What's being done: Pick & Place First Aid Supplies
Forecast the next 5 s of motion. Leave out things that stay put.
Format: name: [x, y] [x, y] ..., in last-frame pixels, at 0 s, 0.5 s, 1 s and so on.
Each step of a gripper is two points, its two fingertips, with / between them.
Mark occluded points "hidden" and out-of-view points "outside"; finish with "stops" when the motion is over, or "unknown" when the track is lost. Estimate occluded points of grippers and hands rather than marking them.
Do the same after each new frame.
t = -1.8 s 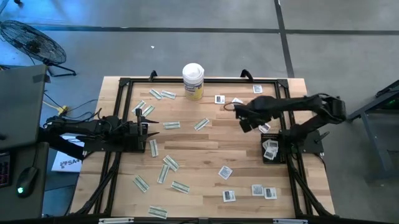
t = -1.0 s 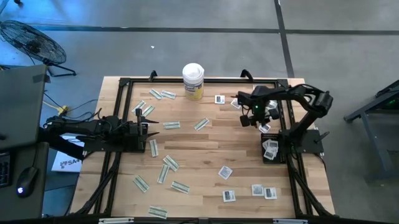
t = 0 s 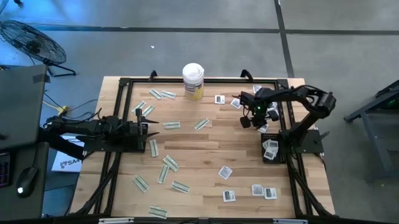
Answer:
square white wipe packet: [263, 128] [261, 129] [269, 143] hidden [271, 150] [271, 150] [271, 150] hidden hidden hidden hidden
robot's right gripper: [258, 130]/[258, 130] [253, 130]/[253, 130] [263, 141]/[263, 141] [269, 151]/[269, 151] [269, 154]/[271, 152] [236, 156]/[238, 154] [230, 171]/[232, 168] [228, 176]/[230, 173] [227, 176]/[229, 174] [227, 174]/[227, 173] [232, 167]/[232, 167]

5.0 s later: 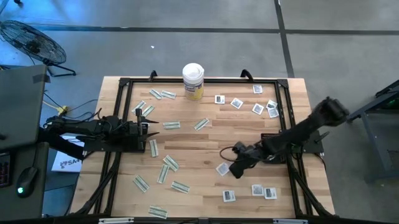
square white wipe packet: [223, 169] [223, 169] [223, 169] [223, 169] [223, 168] [231, 161] [252, 155] [270, 150] stops
robot's right gripper: [232, 167]/[232, 167] [235, 156]/[235, 156] [223, 167]/[223, 163] [222, 166]/[222, 162] [223, 163]/[223, 161] [226, 157]/[226, 157] [258, 139]/[258, 139] [270, 138]/[270, 138] [271, 142]/[272, 140] [235, 147]/[236, 145] [219, 187]/[218, 184]

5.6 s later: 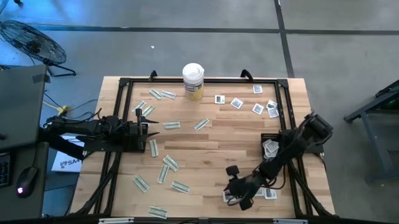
square white wipe packet: [229, 196] [227, 196] [226, 193] [225, 181] [225, 181] [225, 181] [225, 181] [224, 181] [239, 172] [254, 162] [269, 152]
robot's right gripper: [225, 196]/[224, 192] [223, 193]/[222, 190] [222, 187]/[222, 187] [222, 178]/[222, 177] [227, 183]/[226, 179] [230, 189]/[229, 184] [231, 185]/[230, 181] [229, 182]/[228, 178] [230, 177]/[230, 176] [245, 166]/[245, 165] [274, 151]/[274, 151]

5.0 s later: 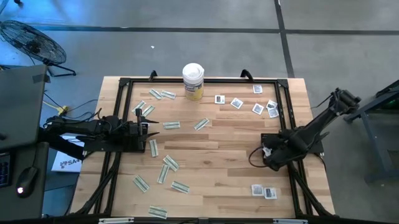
square white wipe packet: [257, 190] [257, 190] [257, 190] [257, 190] [257, 190] [257, 190] [257, 190] hidden hidden [241, 175] [241, 172]
robot's right gripper: [274, 151]/[274, 151] [278, 152]/[279, 150] [274, 157]/[275, 153] [255, 189]/[254, 184] [254, 188]/[253, 184] [253, 191]/[251, 186] [254, 189]/[252, 185] [251, 186]/[249, 182] [239, 171]/[238, 167] [240, 169]/[239, 165] [239, 165]/[239, 165]

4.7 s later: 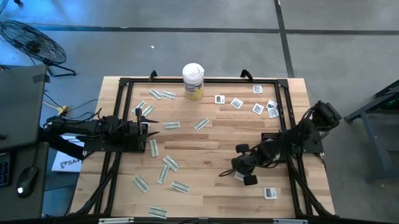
square white wipe packet: [241, 175] [241, 170] hidden hidden hidden hidden hidden [271, 151] [271, 151] [271, 151] hidden
square white wipe packet: [270, 193] [270, 193] [270, 193] [270, 193] [270, 193] [270, 193] hidden hidden hidden [267, 192] [263, 180]
robot's right gripper: [240, 167]/[240, 164] [238, 164]/[238, 164] [259, 150]/[259, 150] [273, 145]/[273, 144] [267, 143]/[268, 141] [253, 175]/[253, 174] [267, 195]/[267, 192] [267, 192]/[267, 187] [266, 191]/[265, 187] [265, 189]/[264, 186] [264, 185]/[264, 185]

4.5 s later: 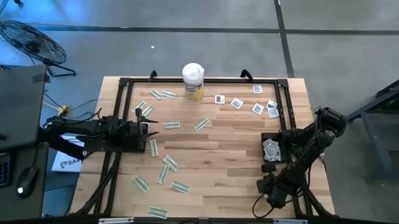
square white wipe packet: [267, 192] [263, 180] [259, 168] [257, 164] hidden [257, 164] hidden hidden hidden hidden hidden
robot's right gripper: [265, 189]/[264, 186] [264, 185]/[264, 185] [260, 165]/[260, 165] [269, 144]/[269, 144] [258, 160]/[258, 158] [250, 165]/[251, 162] [249, 165]/[251, 163] [250, 165]/[252, 163] [250, 163]/[250, 163] [249, 159]/[249, 159] [260, 146]/[260, 146]

